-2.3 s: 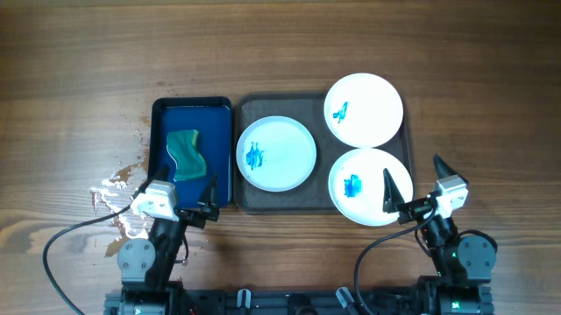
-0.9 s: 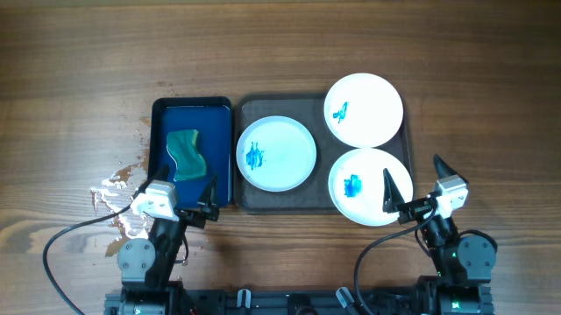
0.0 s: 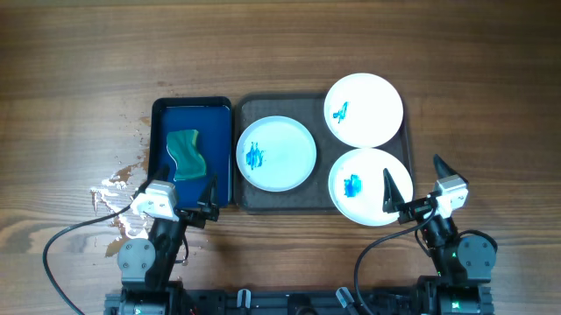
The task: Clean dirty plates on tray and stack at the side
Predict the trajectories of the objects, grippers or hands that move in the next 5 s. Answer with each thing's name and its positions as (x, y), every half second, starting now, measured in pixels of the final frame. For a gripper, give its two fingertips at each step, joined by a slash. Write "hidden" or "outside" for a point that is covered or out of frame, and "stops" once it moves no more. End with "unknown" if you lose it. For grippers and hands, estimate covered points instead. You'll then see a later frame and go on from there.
robot's left gripper: (168, 165)/(212, 173) (168, 165)/(212, 173) (166, 166)/(209, 165) (183, 153)/(223, 148) (184, 151)/(223, 147) (184, 151)/(224, 146) (184, 151)/(224, 146) (184, 151)/(224, 146) (184, 152)/(224, 147) (177, 164)/(206, 154) (185, 156)/(193, 154)
robot's right gripper: (386, 169)/(432, 156) (386, 169)/(432, 156) (386, 169)/(432, 156) (386, 169)/(432, 156) (358, 172)/(387, 145) (310, 147)/(342, 132) (322, 143)/(361, 138) (307, 143)/(324, 144) (311, 158)/(311, 158) (313, 161)/(314, 161) (314, 163)/(315, 163)

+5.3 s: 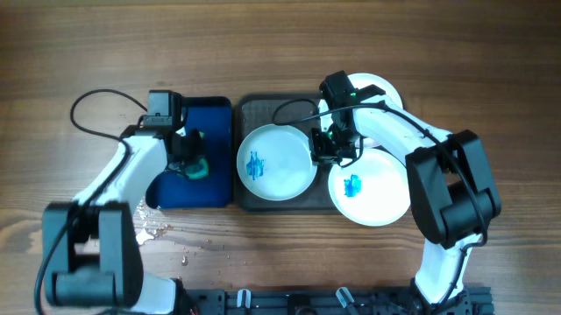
green sponge: (194, 156) (216, 154) (242, 155) (268, 159) (277, 163) (271, 162) (294, 166) (280, 162) (265, 157) (282, 147) (270, 141)
robot's left gripper: (192, 154)/(192, 154) (180, 137)/(180, 136) (198, 143)/(199, 143) (279, 168)/(279, 168) (267, 159)/(268, 159) (271, 152)/(271, 152) (288, 154)/(288, 154) (280, 165)/(280, 165) (269, 168)/(269, 168) (282, 142)/(282, 142) (270, 138)/(270, 138)

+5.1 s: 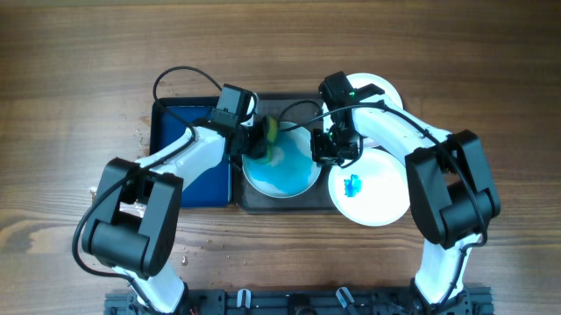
green sponge: (262, 139) (271, 163) (204, 143) (187, 153) (187, 155) (187, 155) (187, 155) (187, 155) hidden hidden hidden
pale blue plate: (281, 160) (282, 161) (282, 161) (282, 161) (283, 162) (289, 166) (257, 152) (222, 133) (211, 113) (200, 93) (200, 98)
robot's left gripper: (259, 141)/(259, 141) (290, 171)/(290, 171) (213, 134)/(213, 134) (178, 159)/(201, 151) (173, 149)/(199, 142) (162, 152)/(197, 142) (108, 169)/(139, 141) (89, 182)/(116, 146) (91, 183)/(118, 147) (95, 181)/(122, 145) (95, 181)/(122, 145)
robot's right gripper: (320, 165)/(320, 165) (320, 166)/(320, 166) (320, 166)/(320, 166) (320, 166)/(320, 166) (320, 165)/(320, 165) (330, 159)/(330, 159) (303, 165)/(304, 164) (260, 121)/(261, 121) (234, 94)/(234, 94) (206, 68)/(206, 68) (196, 60)/(196, 60)

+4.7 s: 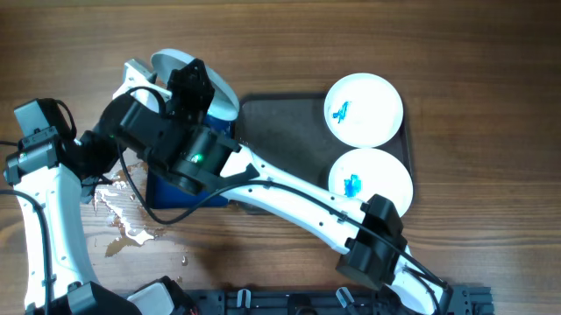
pale blue plate: (195, 85) (204, 107) (340, 83) (448, 101) (451, 119) stops
white plate with blue stain: (364, 110) (364, 110) (364, 110) (364, 110) (364, 110) (364, 110) (357, 111) (319, 129) (302, 136) stops
robot's left gripper: (95, 181)/(122, 145) (95, 182)/(122, 145) (133, 165)/(163, 137) (158, 157)/(190, 134) (158, 157)/(191, 135) (157, 157)/(191, 135) (158, 160)/(190, 138) (171, 151)/(176, 148) (174, 161)/(193, 151) (174, 155)/(193, 144) (188, 156)/(194, 153)
robot's right gripper: (198, 62)/(198, 62) (205, 91)/(205, 91) (405, 48)/(405, 48) (489, 125)/(489, 125) (480, 126)/(493, 142) (382, 102)/(402, 105) (383, 113)/(395, 116) (341, 132)/(341, 132) (338, 136)/(339, 136) stops

